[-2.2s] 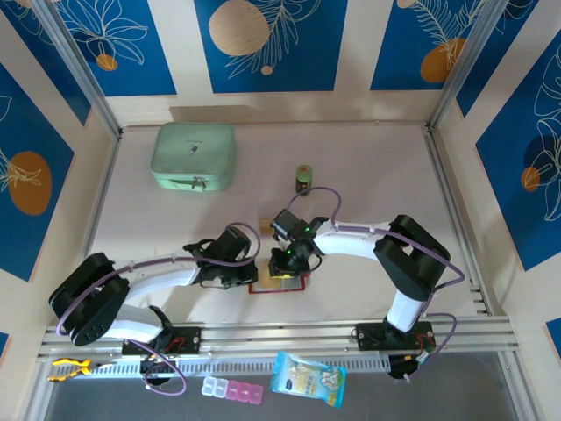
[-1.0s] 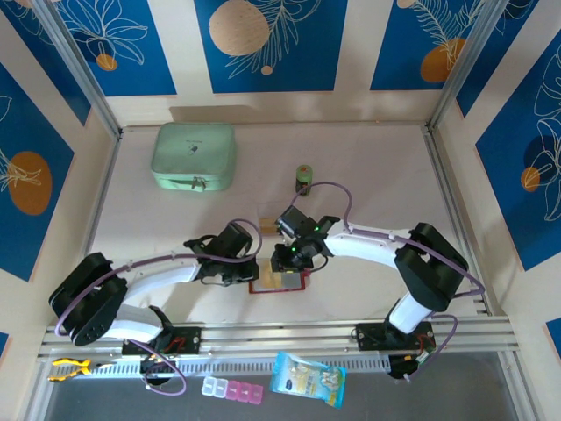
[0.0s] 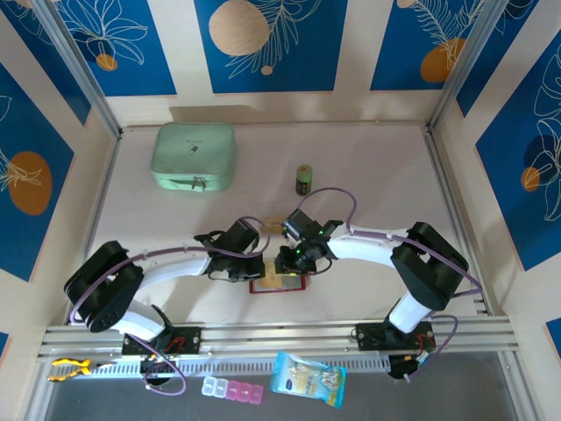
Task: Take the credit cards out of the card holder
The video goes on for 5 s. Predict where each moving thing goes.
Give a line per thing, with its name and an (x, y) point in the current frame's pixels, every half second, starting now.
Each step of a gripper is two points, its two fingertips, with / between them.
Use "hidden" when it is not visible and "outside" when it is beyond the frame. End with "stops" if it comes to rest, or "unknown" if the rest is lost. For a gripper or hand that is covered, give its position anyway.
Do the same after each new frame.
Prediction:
gold credit card: (273, 275) (273, 275) (273, 275) (273, 274) (279, 274) (284, 273) (284, 273) (285, 268) (288, 257) (282, 236) (279, 218)
robot's left gripper: (261, 275)/(262, 274) (261, 275)/(262, 275) (261, 275)/(261, 275) (260, 276)/(261, 276) (260, 276)/(261, 276) (260, 276)/(261, 276) (261, 276)/(261, 276) (259, 274)/(260, 274) (254, 267)/(256, 267) (242, 268)/(243, 267) (235, 269)/(237, 268)
robot's right gripper: (280, 271)/(286, 272) (280, 274)/(286, 274) (277, 274)/(281, 274) (279, 272)/(280, 273) (288, 271)/(288, 271) (292, 269)/(293, 269) (288, 271)/(291, 271) (290, 269)/(291, 269) (292, 256)/(293, 255) (291, 242)/(291, 242) (285, 215)/(285, 215)

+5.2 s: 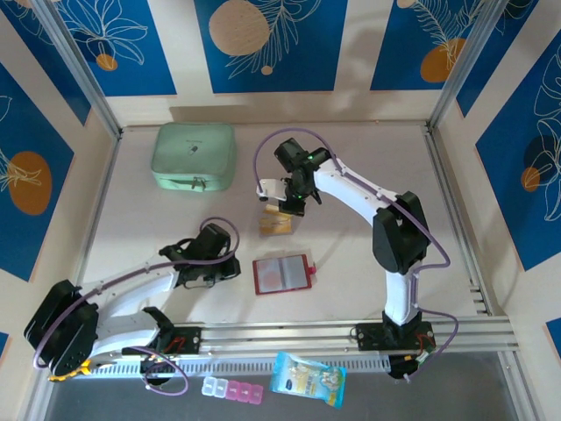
gold credit card: (279, 211) (277, 214) (276, 224) stops
robot's left gripper: (234, 270)/(236, 269) (235, 271)/(237, 270) (239, 270)/(241, 269) (254, 272)/(256, 271) (256, 276)/(257, 275) stops
robot's right gripper: (284, 210)/(284, 210) (282, 211)/(282, 210) (283, 213)/(283, 210) (279, 230)/(280, 227) (286, 241)/(288, 239) (287, 255)/(290, 254) (276, 268)/(283, 268) (269, 269)/(275, 269) (269, 271)/(275, 271) (270, 271)/(277, 272) (274, 271)/(280, 271)

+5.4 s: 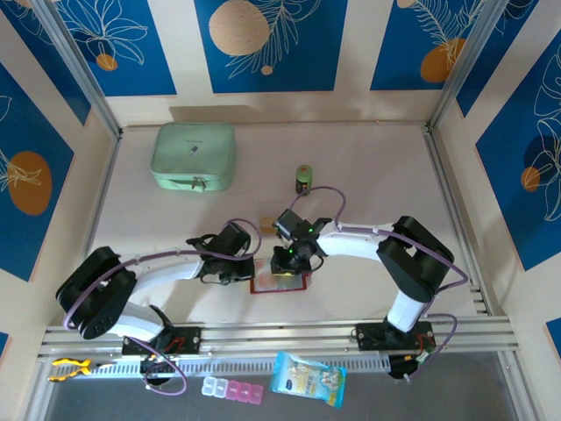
robot's left gripper: (250, 275)/(251, 275) (251, 269)/(254, 269) (259, 267)/(267, 265) (262, 271)/(267, 269) (267, 268)/(270, 267) (276, 264)/(279, 262) (287, 264)/(291, 263) (297, 266)/(302, 264) (305, 260)/(310, 259) (300, 256)/(305, 256) (278, 264)/(284, 264)
robot's right gripper: (277, 271)/(282, 272) (279, 273)/(283, 273) (280, 273)/(283, 273) (280, 273)/(282, 273) (279, 272)/(283, 273) (288, 263)/(292, 263) (312, 260)/(316, 261) (325, 264)/(329, 265) (329, 267)/(333, 268) (326, 269)/(330, 270) (317, 265)/(321, 267)

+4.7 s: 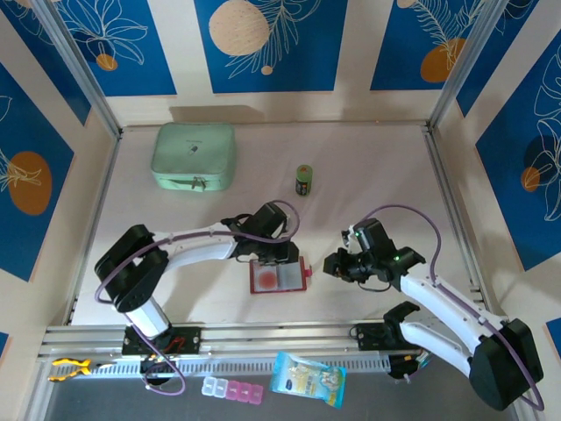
robot's left gripper: (291, 260)/(296, 259) (270, 271)/(275, 270) (251, 268)/(257, 268) (249, 263)/(256, 263) (246, 267)/(251, 267) (254, 276)/(257, 275) (260, 276)/(262, 275) (257, 278)/(259, 278) stops
robot's right gripper: (324, 268)/(328, 270) (315, 267)/(319, 269) (306, 257)/(310, 258) (290, 267)/(295, 268) (280, 277)/(285, 277) (272, 271)/(276, 271) (271, 270)/(277, 271) (272, 272)/(278, 273) (273, 272)/(278, 273) (276, 271)/(282, 272) (278, 271)/(284, 271)

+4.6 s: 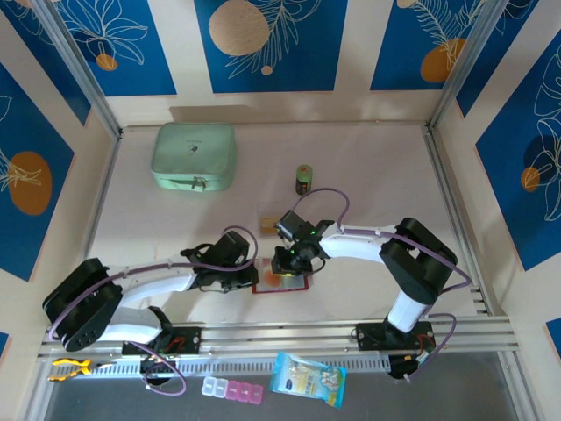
white card with red circle: (273, 275) (273, 275) (273, 275) (273, 275) (273, 275) (273, 275) (273, 275) (273, 275) (277, 275) (284, 274) (286, 274)
robot's right gripper: (277, 272)/(283, 272) (278, 270)/(284, 270) (279, 266)/(285, 267) (280, 268)/(285, 268) (279, 269)/(285, 270) (279, 270)/(285, 271) (281, 271)/(285, 272) (281, 272)/(283, 273) (285, 272)/(286, 272) (293, 269)/(294, 269) (294, 268)/(295, 268)

